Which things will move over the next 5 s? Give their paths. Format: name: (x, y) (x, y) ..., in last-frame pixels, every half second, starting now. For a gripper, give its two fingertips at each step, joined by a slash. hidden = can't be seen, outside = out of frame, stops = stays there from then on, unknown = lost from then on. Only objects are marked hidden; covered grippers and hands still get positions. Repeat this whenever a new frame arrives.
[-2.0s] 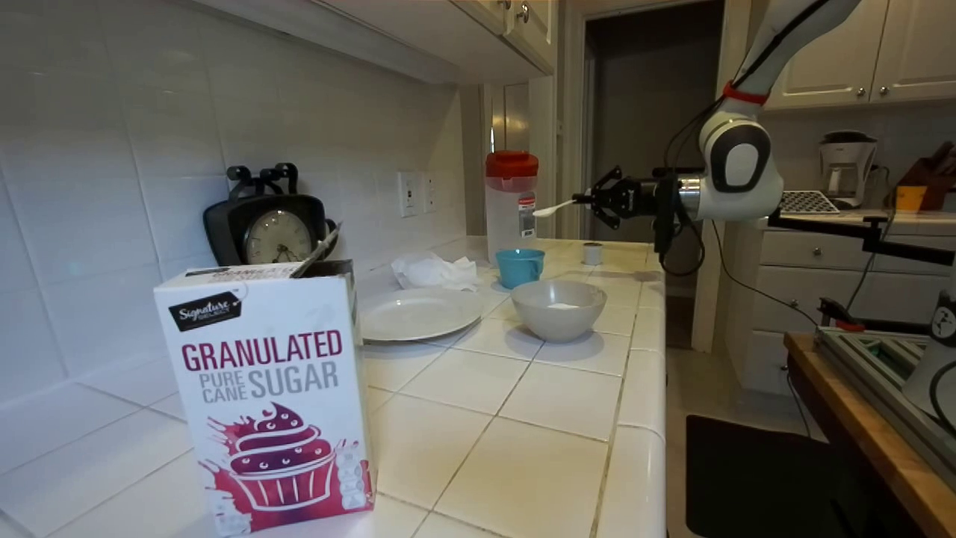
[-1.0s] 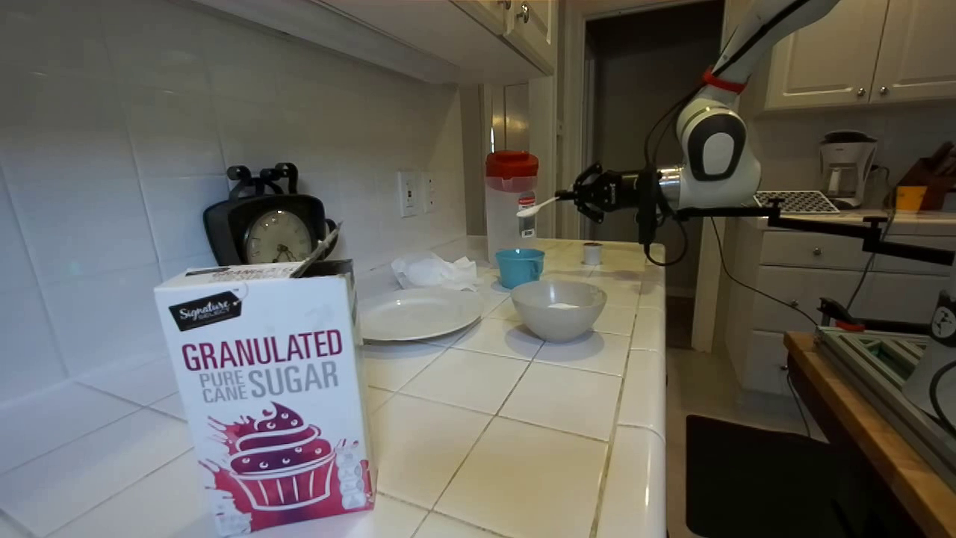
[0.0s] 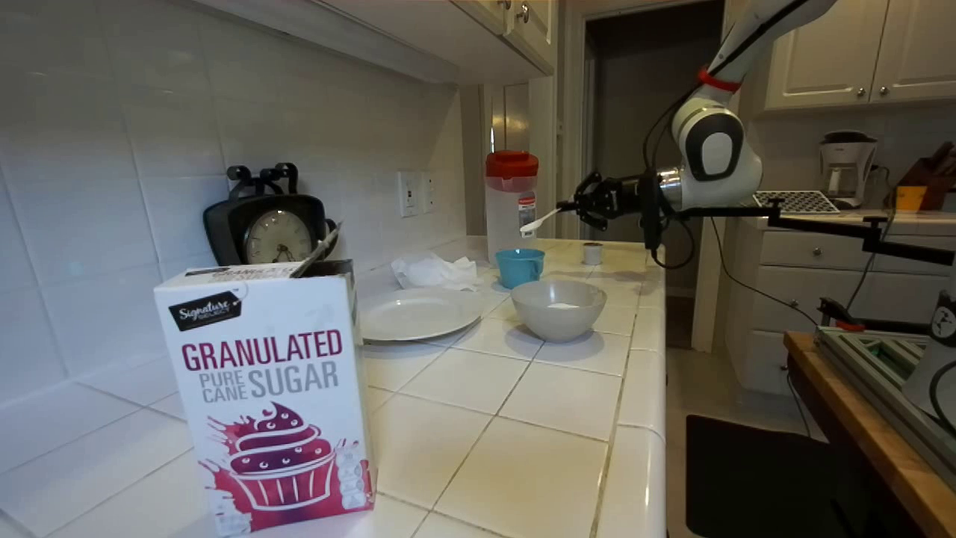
gripper: (557, 210)/(556, 209) (555, 210)/(555, 209) (550, 210)/(549, 209) (550, 217)/(549, 216) (555, 222)/(555, 221) (557, 221)/(556, 220) (552, 213)/(551, 212) (545, 205)/(545, 204) (541, 202)/(541, 202) (537, 198)/(536, 198) (533, 198)/(533, 198)

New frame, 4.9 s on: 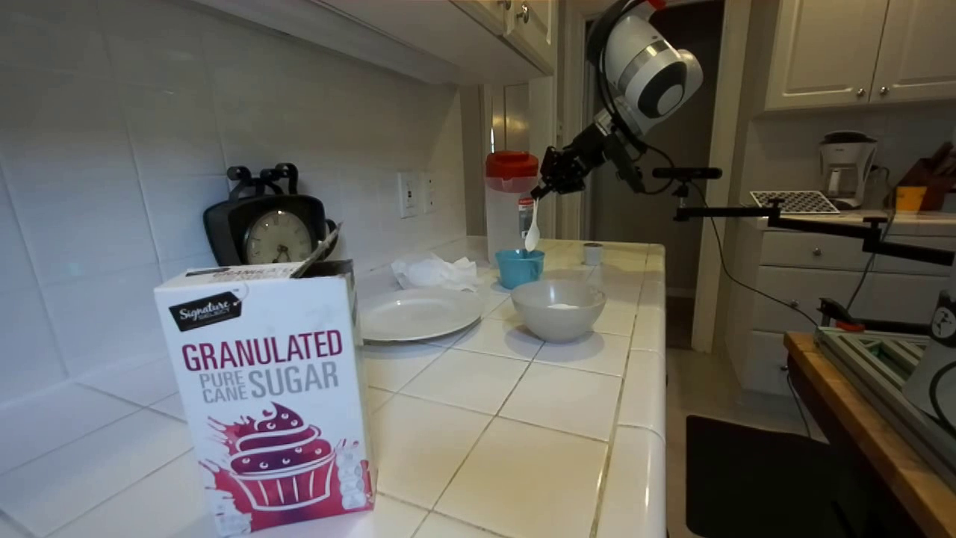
white plastic spoon: (533, 224) (535, 228) (532, 229) (527, 232) (522, 235) (518, 237) (509, 235) (504, 237) (501, 243) (499, 250) (511, 247)
gripper: (534, 198)/(533, 197) (532, 199)/(532, 199) (527, 199)/(527, 199) (521, 204)/(521, 203) (512, 212)/(512, 212) (506, 214)/(506, 214) (500, 207)/(500, 207) (480, 204)/(479, 204) (467, 211)/(466, 211) (482, 228)/(482, 228) (499, 224)/(498, 224)

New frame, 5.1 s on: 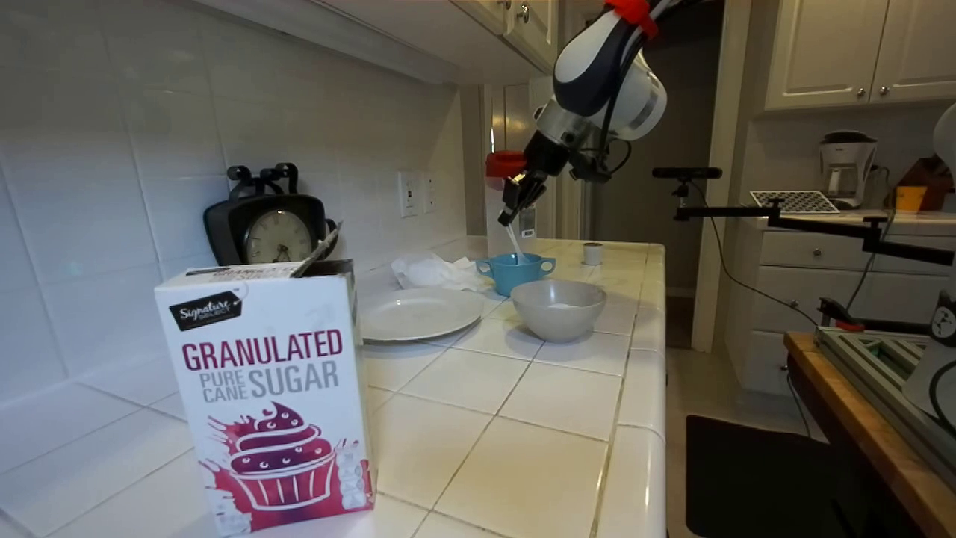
white plastic spoon: (515, 245) (509, 240) (485, 233) (489, 238) (507, 242) (502, 237) (497, 242) (493, 249) (508, 247) (490, 242) (476, 253)
blue two-handled cup: (515, 273) (515, 274) (509, 275) (494, 277) (502, 278) (505, 278) (502, 280) (498, 282) (511, 279) (509, 279) (494, 282)
gripper: (502, 222)/(501, 222) (497, 214)/(496, 214) (471, 201)/(471, 201) (470, 208)/(470, 208) (496, 215)/(495, 216) (490, 207)/(490, 207) (467, 204)/(467, 204) (478, 221)/(477, 222) (496, 219)/(495, 219) (477, 214)/(476, 214) (461, 224)/(460, 224)

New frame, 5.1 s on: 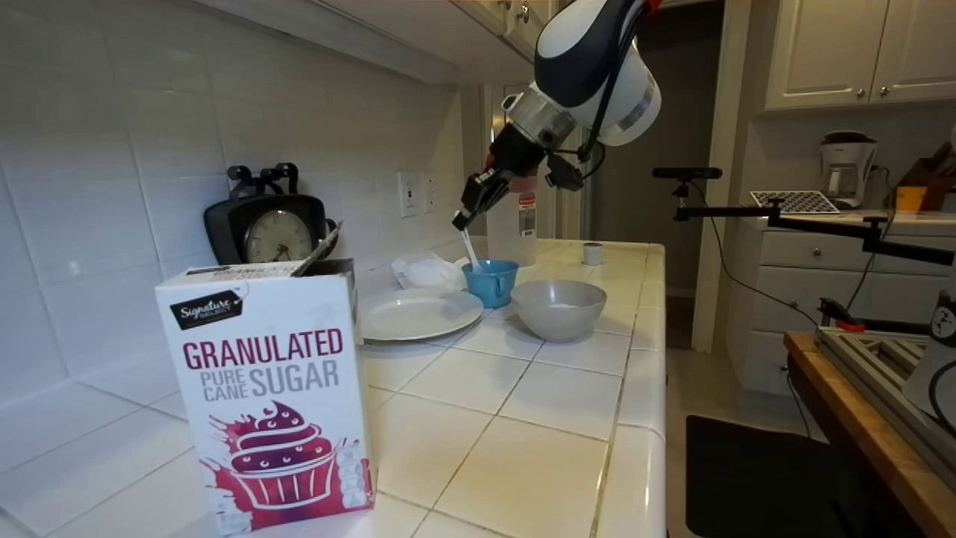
white plastic spoon: (472, 256) (480, 261) (494, 256) (490, 259) (486, 262) (487, 265) stops
gripper: (457, 225)/(456, 225) (468, 231)/(467, 231) (483, 227)/(482, 227) (477, 227)/(476, 227) (469, 232)/(468, 232) (478, 238)/(477, 238) (482, 241)/(481, 241) (494, 252)/(485, 249) (515, 259)/(494, 252) (544, 258)/(526, 254) (559, 217)/(545, 208)

